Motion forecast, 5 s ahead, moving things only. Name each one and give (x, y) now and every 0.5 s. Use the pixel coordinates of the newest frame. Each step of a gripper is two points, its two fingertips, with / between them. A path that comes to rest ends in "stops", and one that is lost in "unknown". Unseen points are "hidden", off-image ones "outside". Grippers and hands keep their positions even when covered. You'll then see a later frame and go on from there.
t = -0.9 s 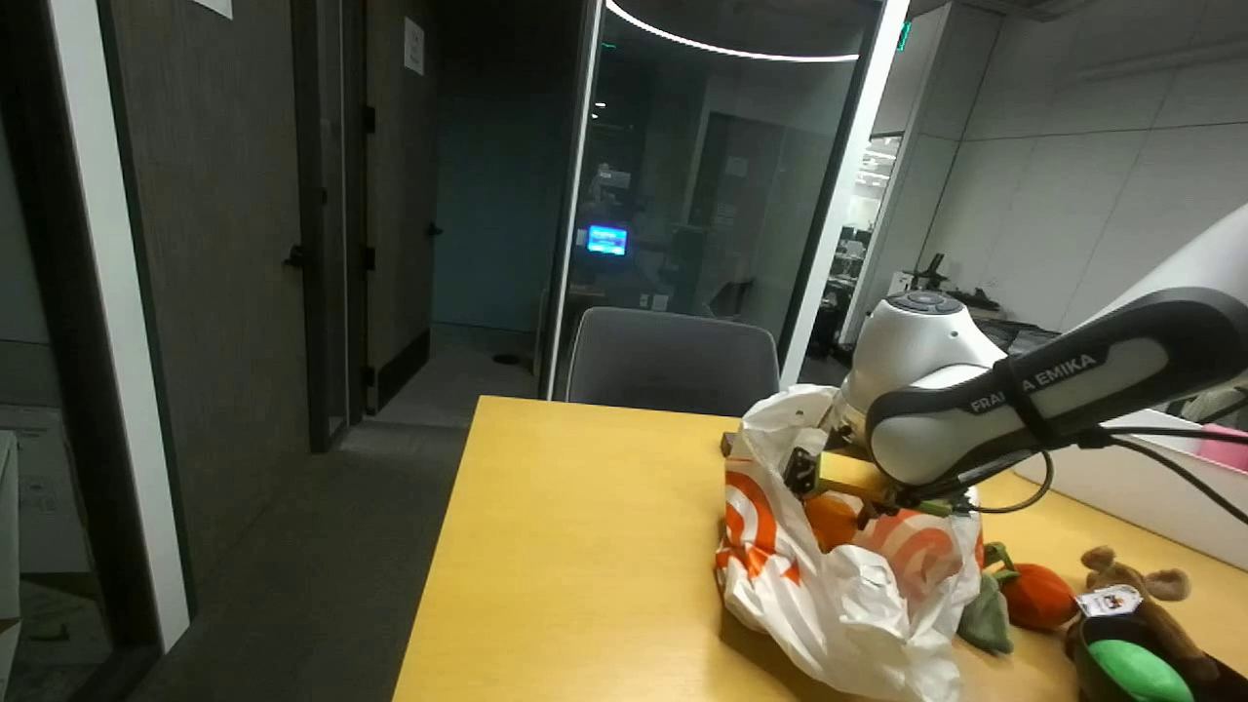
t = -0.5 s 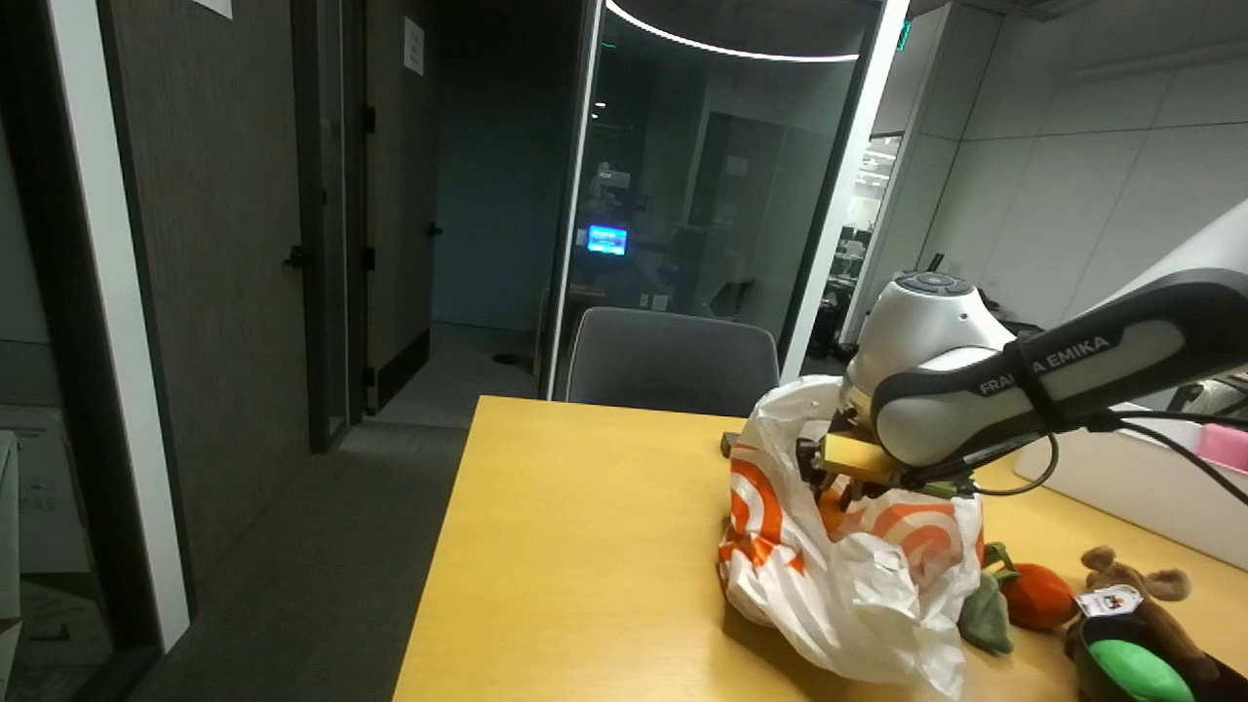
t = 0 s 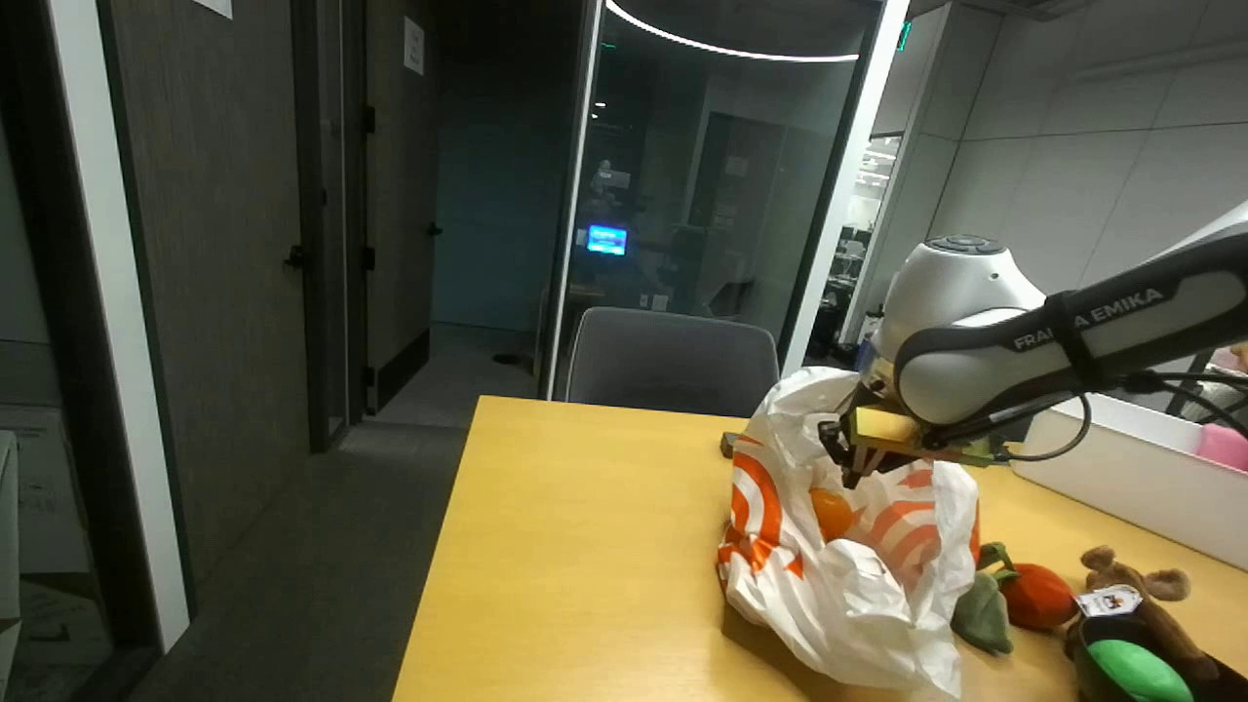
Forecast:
white plastic bag with orange logos: (850, 540) (852, 544) (852, 544) (849, 544) (850, 544) (848, 538) (844, 531) (839, 521) (835, 518) (840, 528) (849, 536)
gripper: (849, 483)/(845, 482) (858, 495)/(822, 490) (871, 505)/(808, 498) (864, 509)/(802, 503) (845, 512)/(808, 508) (828, 503)/(823, 502) (842, 491)/(818, 489) (856, 487)/(801, 484) (842, 490)/(786, 486) (844, 511)/(789, 505) (829, 511)/(800, 508)

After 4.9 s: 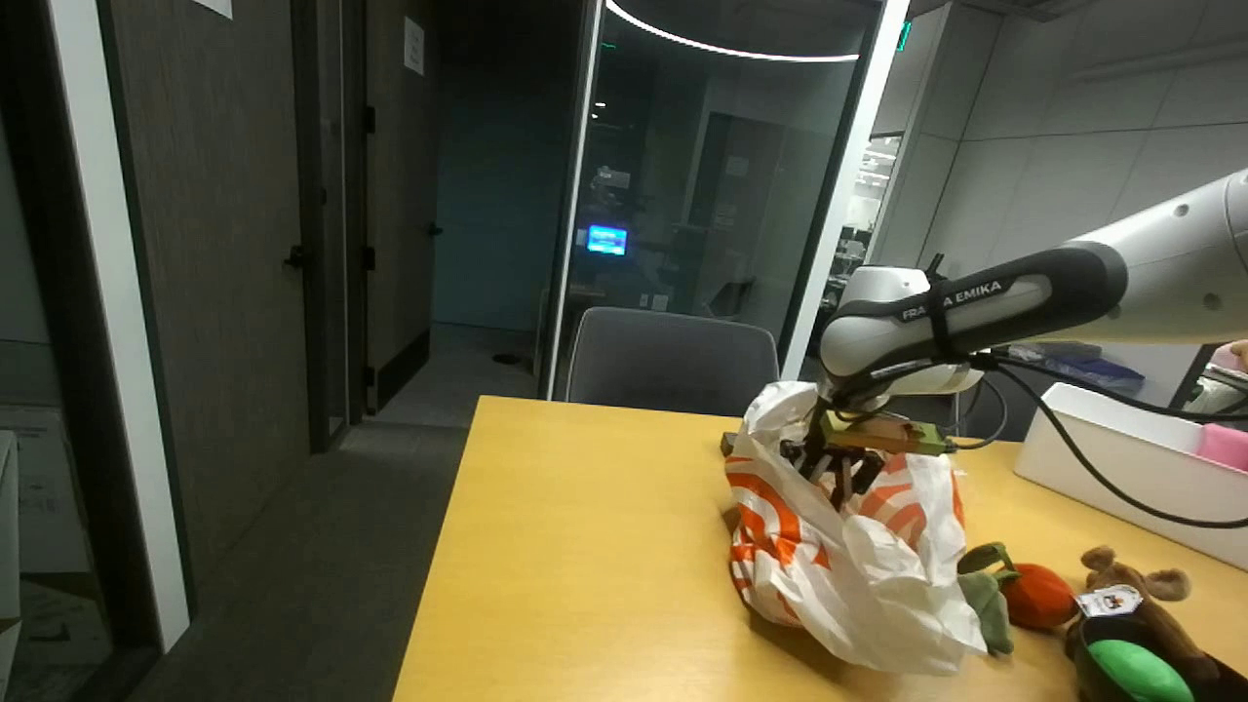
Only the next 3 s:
gripper: (832, 512)/(799, 509) (817, 506)/(815, 506) (839, 472)/(835, 472) (867, 458)/(864, 458) (977, 449)/(976, 449) (1074, 472)/(1058, 470) (1132, 498)/(1064, 489)

